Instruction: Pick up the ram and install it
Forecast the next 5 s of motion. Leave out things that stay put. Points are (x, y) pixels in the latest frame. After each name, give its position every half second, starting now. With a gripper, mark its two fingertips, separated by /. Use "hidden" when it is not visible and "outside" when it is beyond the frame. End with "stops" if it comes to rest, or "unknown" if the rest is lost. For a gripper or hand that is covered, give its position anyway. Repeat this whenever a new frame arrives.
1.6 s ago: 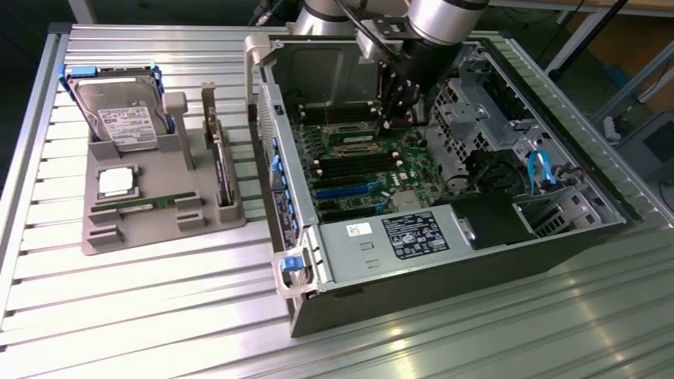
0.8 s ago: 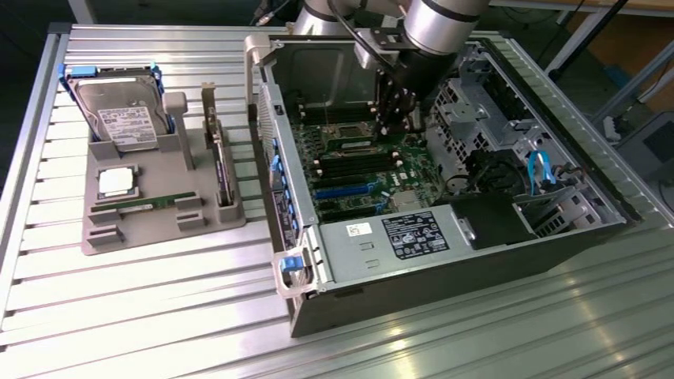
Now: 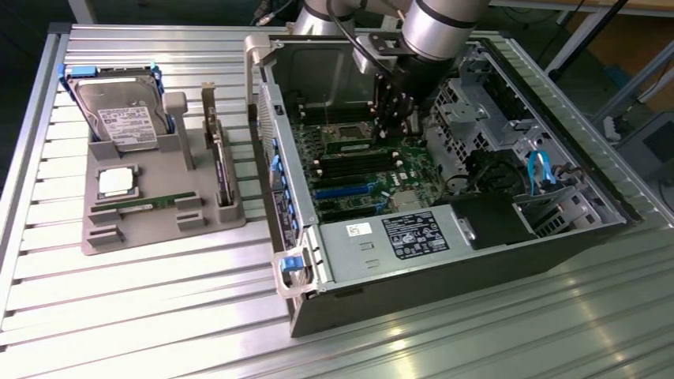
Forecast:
green RAM stick: (361, 145) (361, 147) (360, 149) (360, 150) (360, 151) (360, 152) (361, 154) (361, 155) stops
black robot gripper: (375, 145)/(373, 141) (374, 147)/(372, 143) (374, 149)/(372, 145) (374, 150)/(372, 146) (374, 151)/(372, 147) (374, 153)/(372, 149) (375, 154)/(373, 150) (375, 155)/(373, 151) stops

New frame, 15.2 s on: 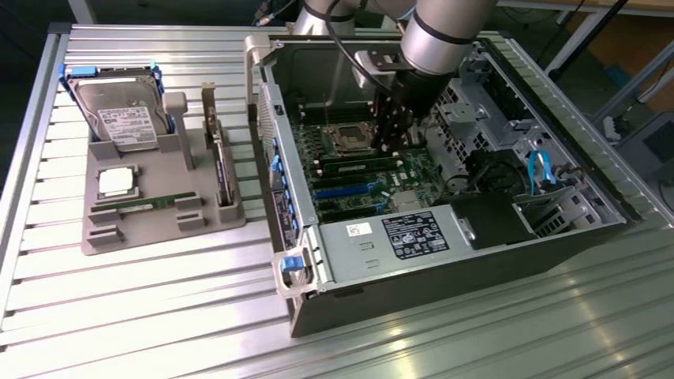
black robot gripper: (379, 157)/(371, 146) (381, 153)/(372, 143) (383, 148)/(374, 139) (386, 143)/(376, 134) (388, 137)/(378, 128) (391, 131)/(380, 122) (393, 125)/(382, 117) stops

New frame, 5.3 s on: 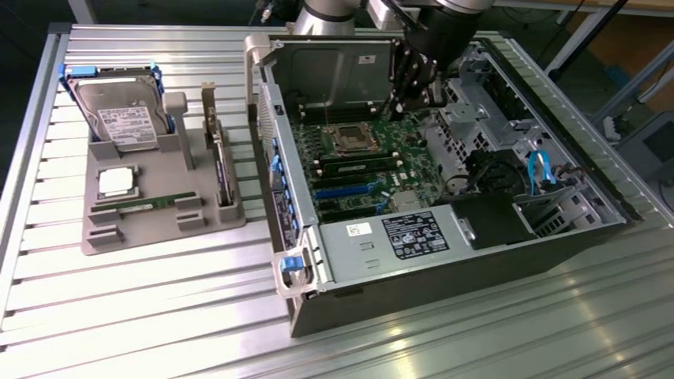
black robot gripper: (392, 120)/(388, 116) (397, 121)/(393, 117) (402, 121)/(399, 118) (407, 122)/(404, 119) (412, 123)/(410, 120) (413, 126)/(410, 123) (410, 130)/(408, 126) (408, 133)/(406, 130) (407, 137)/(405, 133) (405, 142)/(402, 138) (402, 145)/(400, 142)

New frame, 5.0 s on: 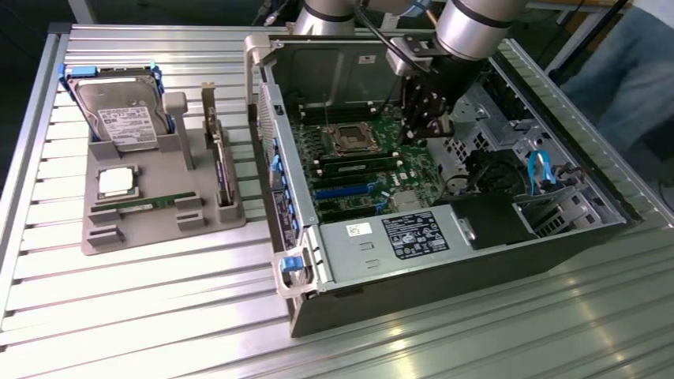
black robot gripper: (402, 145)/(400, 142) (401, 149)/(399, 145) (400, 151)/(398, 148) (399, 153)/(397, 150) stops

